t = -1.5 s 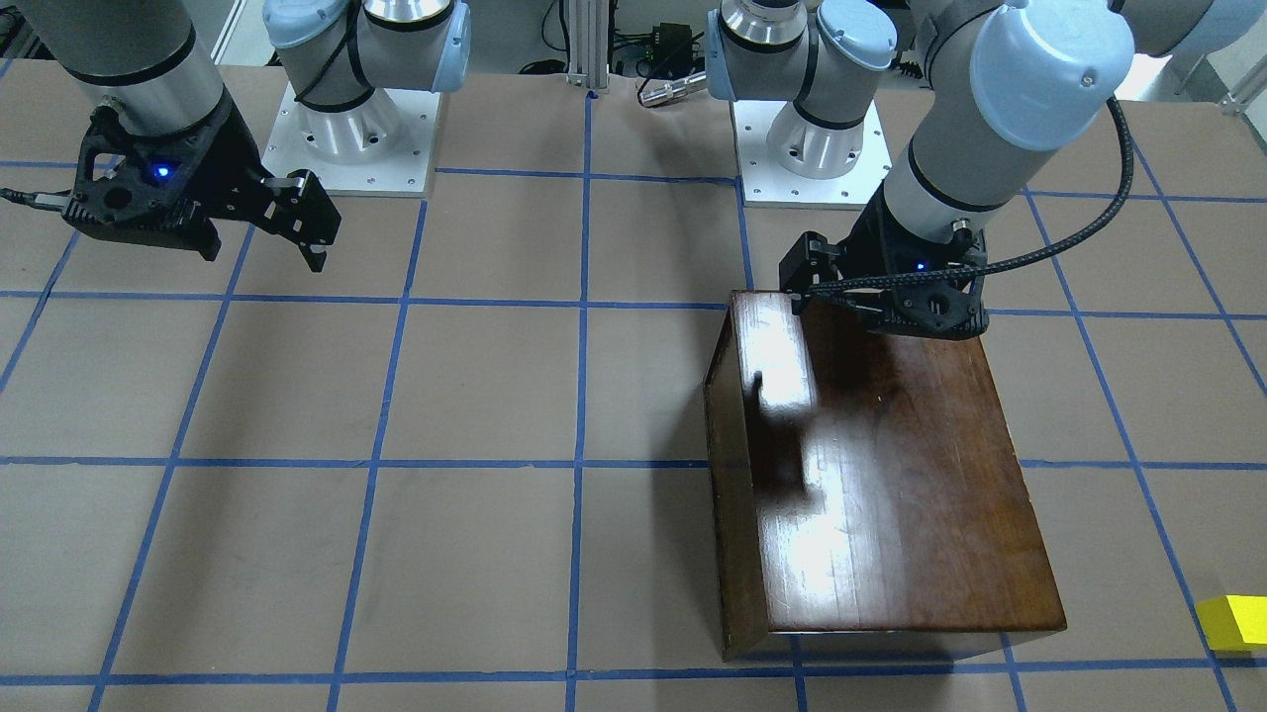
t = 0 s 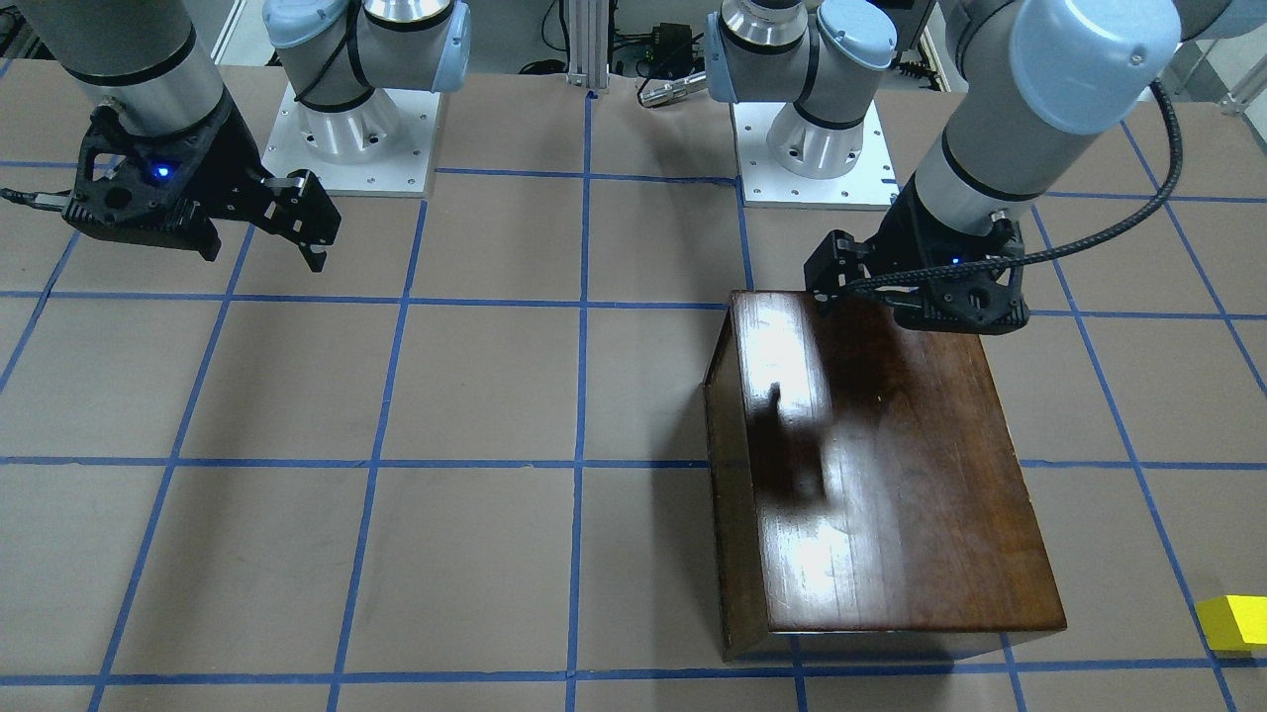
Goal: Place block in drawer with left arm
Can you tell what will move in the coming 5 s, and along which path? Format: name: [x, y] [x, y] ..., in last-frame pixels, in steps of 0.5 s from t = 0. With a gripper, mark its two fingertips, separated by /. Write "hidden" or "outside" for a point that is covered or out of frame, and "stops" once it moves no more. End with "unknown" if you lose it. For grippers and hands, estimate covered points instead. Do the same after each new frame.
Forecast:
robot's left gripper: [913, 315]/[825, 311] [1014, 331]/[925, 331] [1163, 363]/[1074, 357] [1187, 434]/[1106, 419] [1138, 475]/[1066, 452] [1095, 483]/[1031, 459] [1072, 487]/[1012, 464] [1058, 484]/[1000, 464] [1053, 486]/[996, 467] [1060, 492]/[1002, 471] [1067, 497]/[1008, 473]

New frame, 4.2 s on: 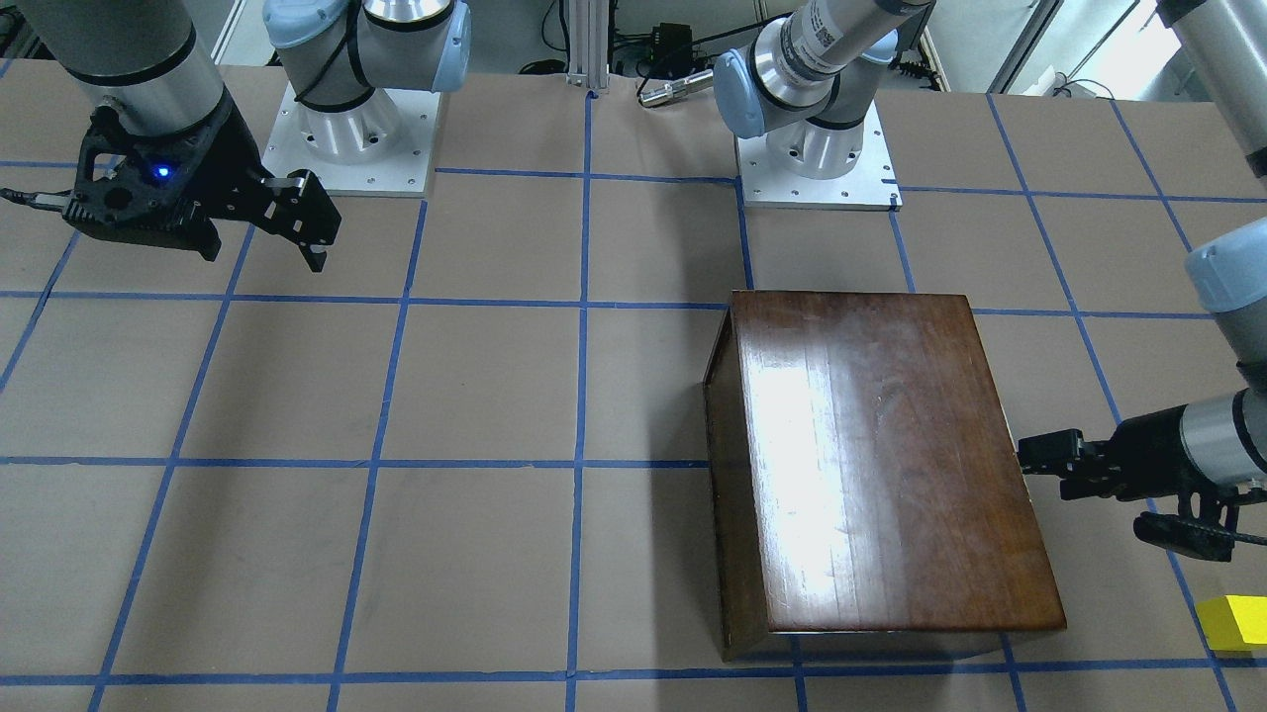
wooden drawer: hidden hidden [922, 474] [939, 473] [952, 473] [963, 474] [975, 475] [991, 475] [1006, 475] [1019, 475] [1026, 475]
robot's left gripper: [1056, 488]/[999, 469] [1060, 494]/[1003, 472] [1074, 498]/[1015, 473] [1096, 501]/[1038, 477] [1118, 508]/[1057, 484] [1130, 510]/[1068, 487] [1147, 513]/[1083, 488] [1168, 520]/[1101, 494] [1187, 522]/[1121, 497] [1207, 524]/[1139, 497] [1222, 524]/[1152, 497]

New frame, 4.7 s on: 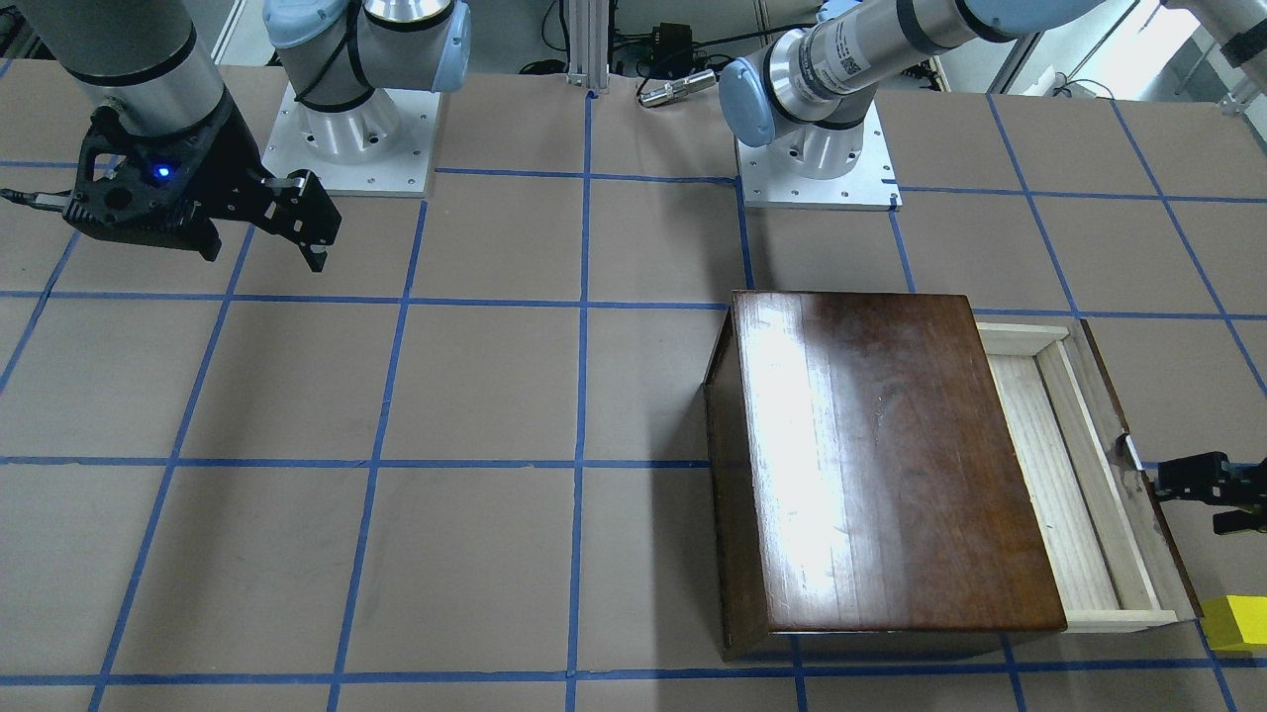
yellow block: [1237, 623] [1237, 623] [1237, 623] [1237, 623] [1237, 623] [1237, 623] hidden hidden hidden hidden [1164, 484]
robot's left gripper: [1212, 523]/[1143, 496] [1241, 525]/[1168, 498] outside/[1250, 538] outside/[1253, 595] outside/[1236, 620] outside/[1219, 624] outside/[1218, 626] outside/[1251, 618] outside outside/[1259, 487] [1169, 485]/[1122, 487]

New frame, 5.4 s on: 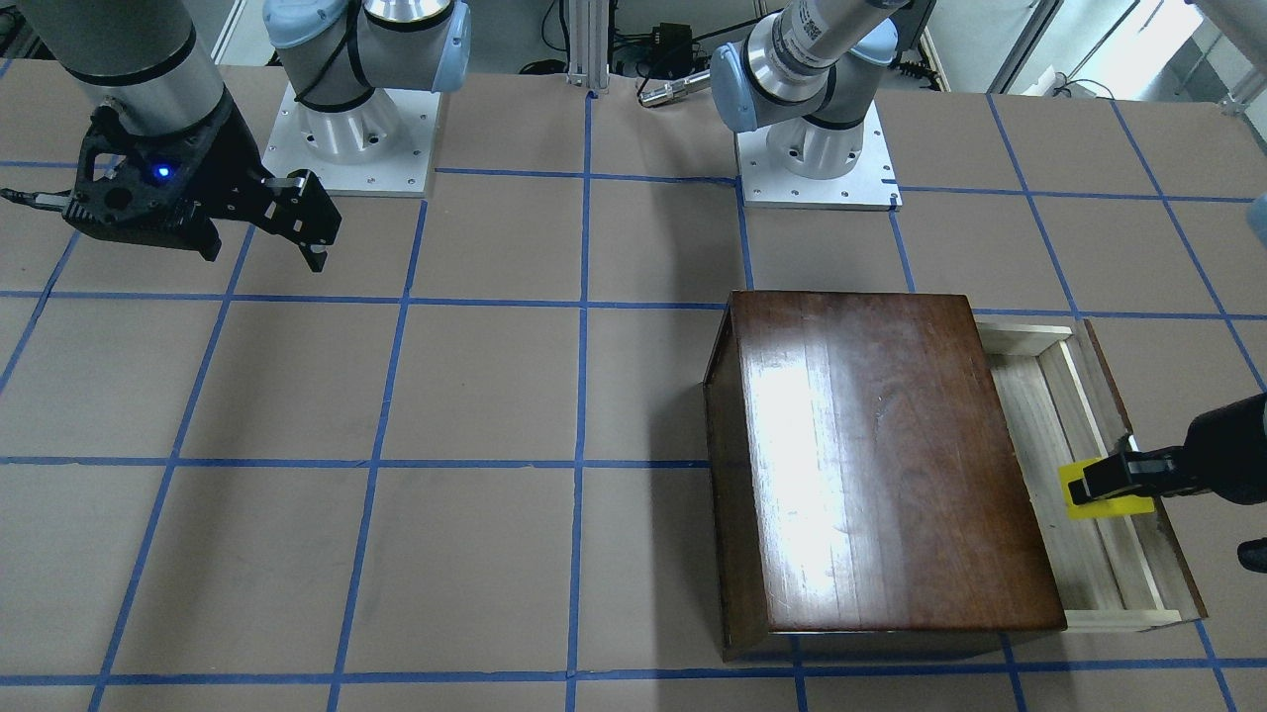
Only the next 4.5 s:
yellow block: [1105, 489] [1085, 488] [1065, 487] stops
robot's left gripper: [1114, 493]/[1071, 494] [1079, 495]/[1038, 496] [1062, 491]/[1022, 490] [1102, 481]/[1033, 482] [1143, 455]/[1063, 456] [1118, 393]/[1026, 395] [1031, 379]/[937, 383] [1005, 372]/[911, 375] [961, 342]/[868, 340] [916, 320]/[825, 315]

